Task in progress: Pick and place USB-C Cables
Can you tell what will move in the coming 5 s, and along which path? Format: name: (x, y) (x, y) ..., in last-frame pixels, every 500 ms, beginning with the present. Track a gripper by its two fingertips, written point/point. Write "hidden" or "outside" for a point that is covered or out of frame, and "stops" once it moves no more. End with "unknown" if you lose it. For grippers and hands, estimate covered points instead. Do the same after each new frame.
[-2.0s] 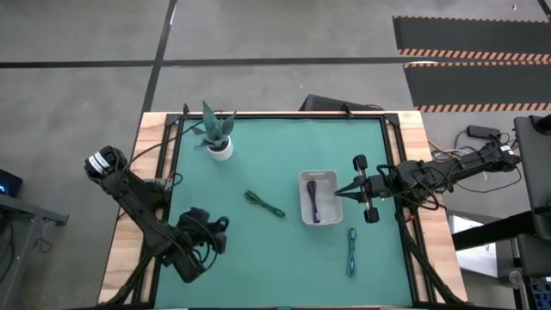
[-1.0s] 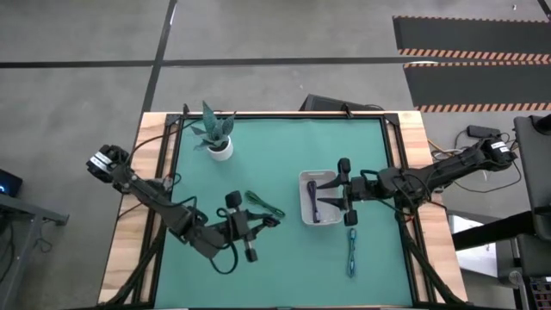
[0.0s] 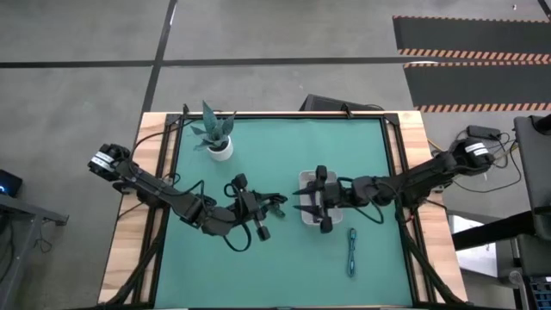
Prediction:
black cable with red strap: (277, 199) (278, 197) (281, 196) (285, 195) (287, 195) (287, 196) (291, 192) (296, 186) (301, 183) hidden hidden
robot's left gripper: (280, 194)/(281, 196) (281, 191)/(282, 193) (284, 189)/(285, 191) (288, 187)/(289, 189) (290, 186)/(291, 188) (288, 183)/(292, 191) (280, 186)/(284, 199) (271, 190)/(275, 204) (253, 178)/(259, 189) (246, 176)/(252, 187) (245, 177)/(251, 188)
robot's right gripper: (293, 205)/(292, 194) (284, 202)/(284, 191) (284, 200)/(284, 189) (283, 199)/(283, 191) (283, 195)/(283, 193) (283, 196)/(283, 194) (287, 191)/(287, 189) (298, 188)/(298, 186) (302, 185)/(302, 183) (307, 187)/(308, 185) (320, 191)/(320, 190)

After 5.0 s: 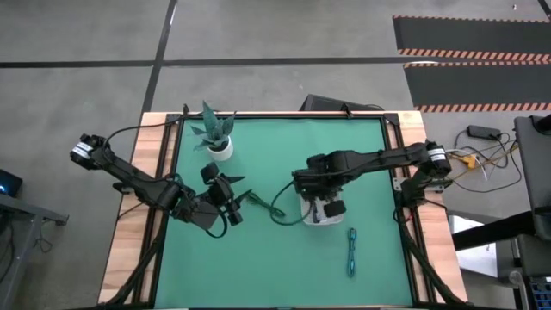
robot's right gripper: (320, 191)/(320, 190) (325, 194)/(324, 193) (322, 196)/(320, 196) (318, 197)/(317, 196) (316, 193)/(315, 192) (315, 190)/(314, 189) (316, 192)/(315, 190) (315, 193)/(312, 190) (312, 193)/(308, 187) (306, 189)/(301, 183) (306, 184)/(304, 179)

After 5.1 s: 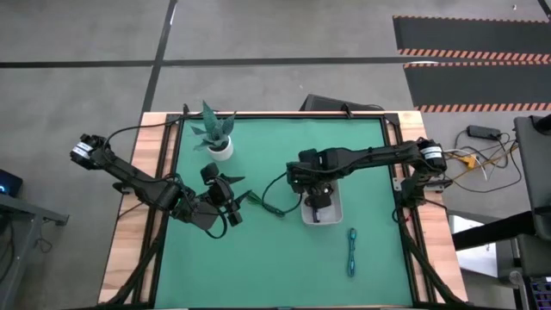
robot's left gripper: (245, 177)/(251, 189) (246, 184)/(250, 195) (249, 192)/(253, 204) (251, 199)/(254, 211) (263, 211)/(263, 223) (268, 206)/(268, 218) (271, 203)/(271, 213) (272, 202)/(272, 213) (273, 203)/(273, 213) (273, 209)/(273, 213) (272, 209)/(272, 210)
robot's right gripper: (308, 185)/(307, 180) (320, 204)/(320, 204) (304, 222)/(304, 222) (306, 221)/(306, 221) (308, 225)/(308, 225) (313, 220)/(313, 220) (320, 214)/(320, 214) (326, 209)/(326, 209) (325, 211)/(325, 210) (324, 211)/(324, 211) (322, 216)/(322, 216)

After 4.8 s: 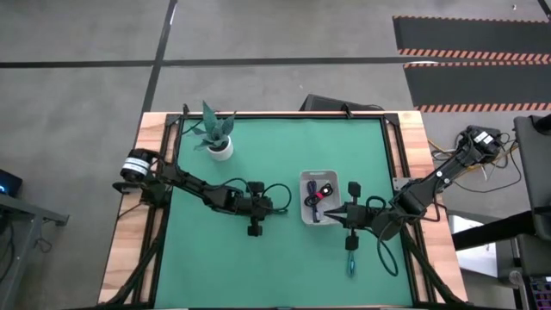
bundled green cable: (266, 204) (268, 204) (275, 222) stops
robot's left gripper: (273, 210)/(273, 212) (274, 208)/(274, 209) (281, 222)/(281, 224) (281, 221)/(281, 223) (280, 223)/(280, 224) (280, 223)/(280, 224) (280, 221)/(280, 223) stops
robot's right gripper: (324, 214)/(324, 214) (319, 219)/(319, 219) (309, 226)/(309, 226) (296, 230)/(296, 230) (289, 224)/(289, 224) (288, 227)/(289, 216) (283, 230)/(284, 214) (277, 227)/(278, 212) (277, 222)/(277, 215) stops

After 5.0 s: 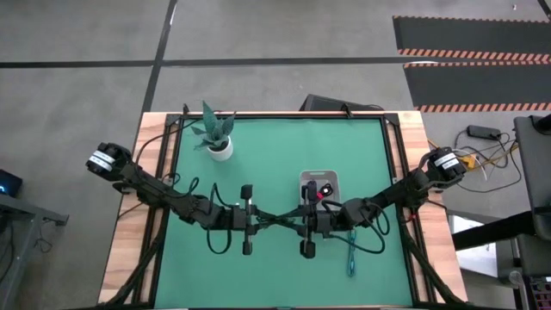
bundled green cable: (273, 219) (273, 219) (274, 216) (279, 216) (289, 204) hidden (319, 200) stops
robot's left gripper: (280, 217)/(280, 220) (280, 214)/(280, 224) (275, 213)/(274, 227) (265, 209)/(265, 222) (261, 205)/(261, 218) stops
robot's right gripper: (277, 221)/(277, 217) (276, 221)/(277, 218) (276, 217)/(276, 213) (277, 215)/(277, 212) (279, 202)/(280, 199) (294, 189)/(295, 187) (304, 185)/(306, 183) (311, 189)/(313, 187) stops

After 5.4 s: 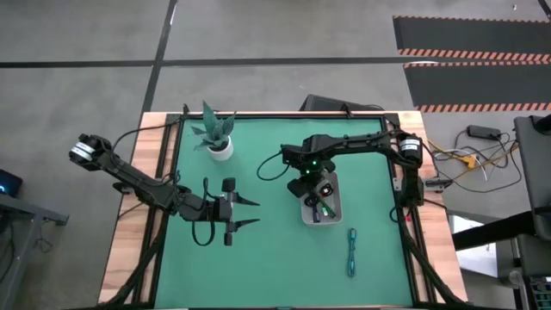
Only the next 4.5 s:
robot's right gripper: (308, 189)/(309, 188) (306, 190)/(309, 187) (306, 190)/(310, 187) (307, 190)/(312, 187) (308, 187)/(312, 183) (311, 196)/(315, 192) (323, 227)/(326, 222) (338, 251)/(342, 246) (350, 250)/(355, 246) (350, 251)/(357, 248)

